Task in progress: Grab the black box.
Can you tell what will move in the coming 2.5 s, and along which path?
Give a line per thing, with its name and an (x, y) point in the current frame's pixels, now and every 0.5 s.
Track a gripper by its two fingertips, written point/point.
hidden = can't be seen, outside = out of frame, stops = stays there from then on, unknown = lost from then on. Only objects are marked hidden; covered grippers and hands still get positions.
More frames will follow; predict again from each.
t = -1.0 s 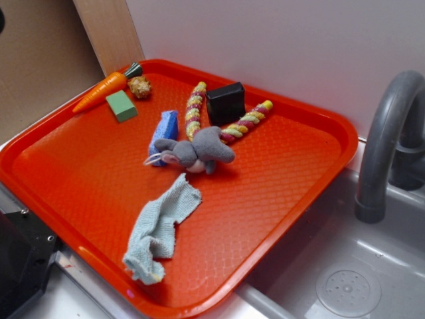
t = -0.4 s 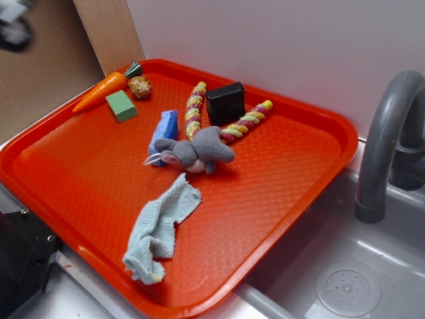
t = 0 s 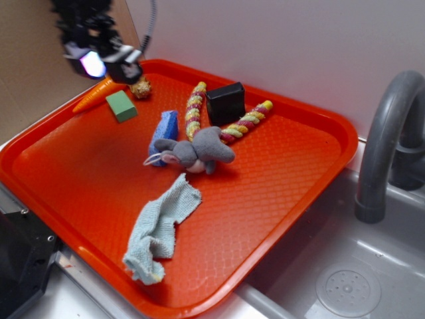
black box: (226, 104) (226, 104) (226, 104) (227, 105) (224, 108) (210, 112)
multicolored twisted rope: (220, 120) (220, 120) (220, 120) (220, 121) (218, 124) (213, 128)
gray plush animal: (196, 151) (196, 151) (196, 151) (196, 151) (193, 152) (187, 156)
robot gripper: (97, 75)/(129, 80) (153, 74)/(183, 93) (171, 70)/(200, 94) (194, 79)/(220, 101) (207, 102)/(230, 124) (193, 104)/(216, 126)

